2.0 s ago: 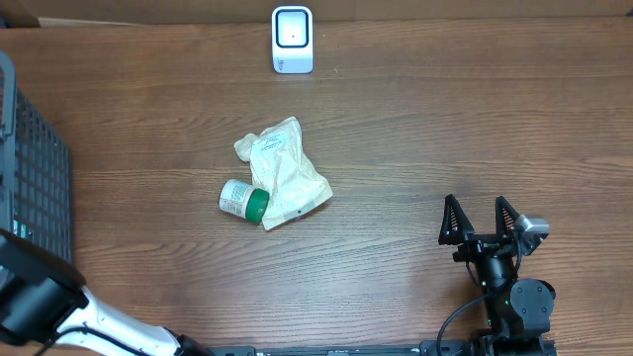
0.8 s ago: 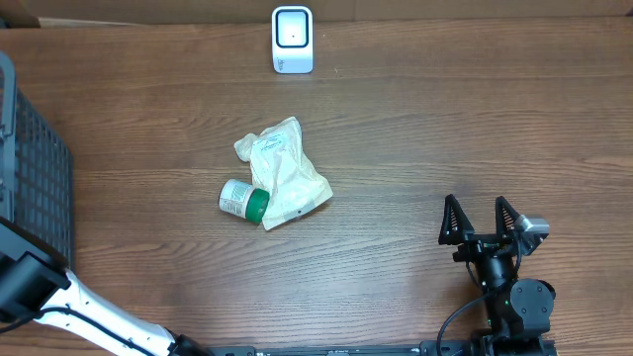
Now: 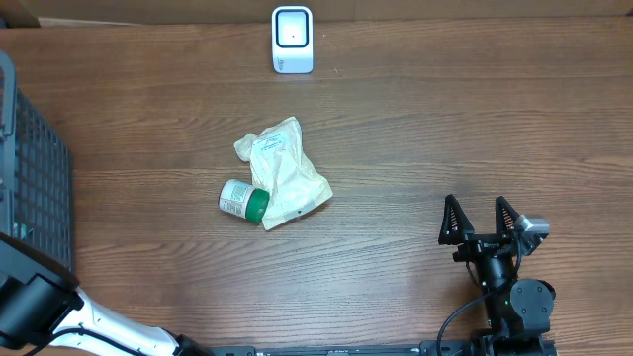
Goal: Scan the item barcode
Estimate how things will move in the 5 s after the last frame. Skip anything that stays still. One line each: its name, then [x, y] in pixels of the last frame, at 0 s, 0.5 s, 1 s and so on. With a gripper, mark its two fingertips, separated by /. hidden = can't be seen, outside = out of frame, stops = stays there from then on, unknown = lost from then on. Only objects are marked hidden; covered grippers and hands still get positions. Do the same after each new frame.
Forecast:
teal wipes packet: hidden hidden hidden hidden [20, 200] [20, 200] [15, 202] hidden hidden hidden [154, 90]
robot's left gripper: outside outside outside outside outside outside outside/[16, 184] outside/[0, 217] outside outside [188, 64]/[188, 64]

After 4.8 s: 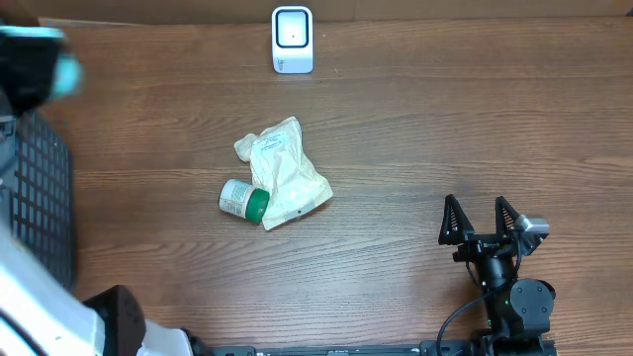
teal wipes packet: [59, 75] [263, 107] [341, 161] [376, 174] stops
robot's left gripper: [66, 53]/[66, 53] [291, 94]/[291, 94] [333, 147]/[361, 156] [259, 76]/[314, 76] outside/[42, 72] outside outside outside outside outside outside

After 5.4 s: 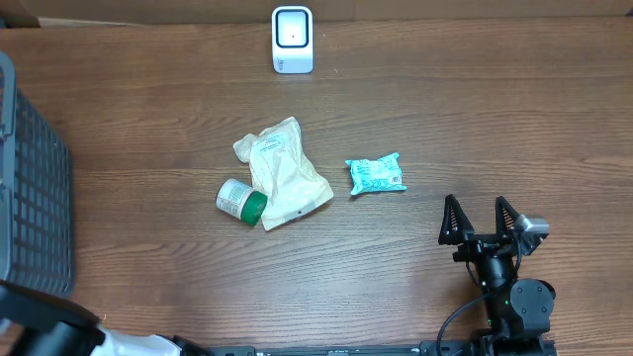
small teal tissue pack: hidden [1, 107] [173, 139] [301, 172] [282, 232] [276, 245] stops
robot's left gripper: outside outside [233, 117]/[234, 116] [302, 155]/[307, 153] [267, 118]/[311, 106] [17, 89]/[71, 51] outside outside outside outside outside

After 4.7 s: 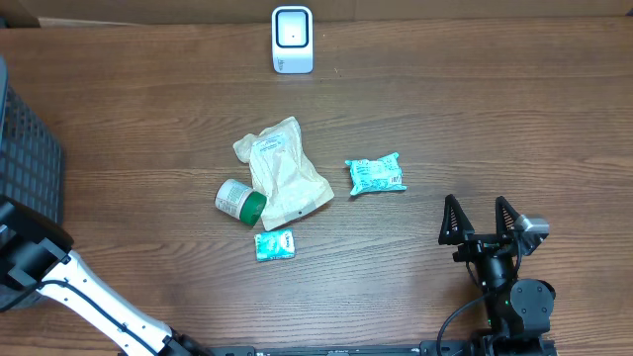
robot's left gripper: outside outside outside outside/[10, 124] outside outside outside outside outside outside outside

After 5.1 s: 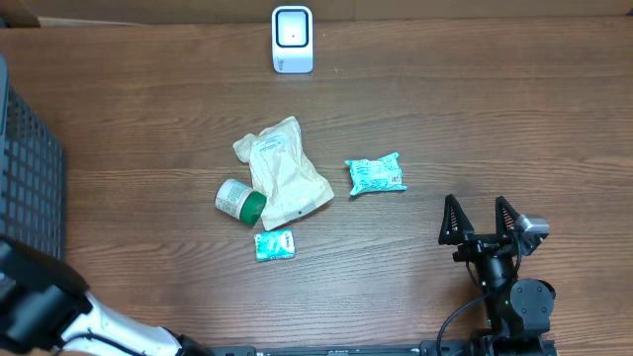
small orange tissue pack: hidden [56, 83] [294, 136] [333, 173] [341, 179] stops
robot's left gripper: outside [61, 76]/[62, 75] [283, 148]/[285, 147] [306, 162]/[343, 162] [297, 133]/[345, 132] [148, 101]/[207, 87] [111, 96]/[172, 79] stops
robot's right gripper: [451, 198]/[496, 198] [451, 198]/[496, 198] [451, 198]/[496, 198] [451, 198]/[496, 198] [451, 198]/[496, 198] [443, 201]/[487, 197] [428, 191]/[472, 185] [408, 148]/[449, 151] [396, 162]/[416, 169] [341, 170]/[361, 176] [322, 186]/[344, 189]

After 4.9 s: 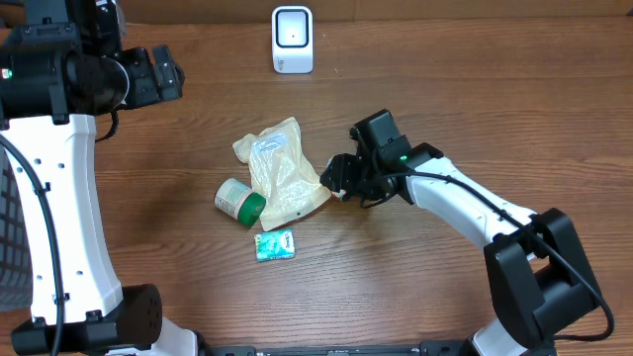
teal wipes packet: hidden hidden hidden [408, 143] [407, 145] [406, 147] [397, 144] [368, 132] [339, 121] hidden hidden
small orange tissue pack: [339, 177] [333, 176] [338, 182] [379, 169] [387, 167] [388, 168] [385, 170] [380, 178] [375, 186] stops
robot's right gripper: [326, 182]/[347, 186] [324, 183]/[347, 188] [339, 192]/[362, 199] [389, 175]/[419, 183] [409, 148]/[438, 165] [412, 155]/[434, 172] [413, 164]/[413, 165] [390, 124]/[390, 124] [360, 117]/[360, 117] [353, 70]/[353, 70] outside

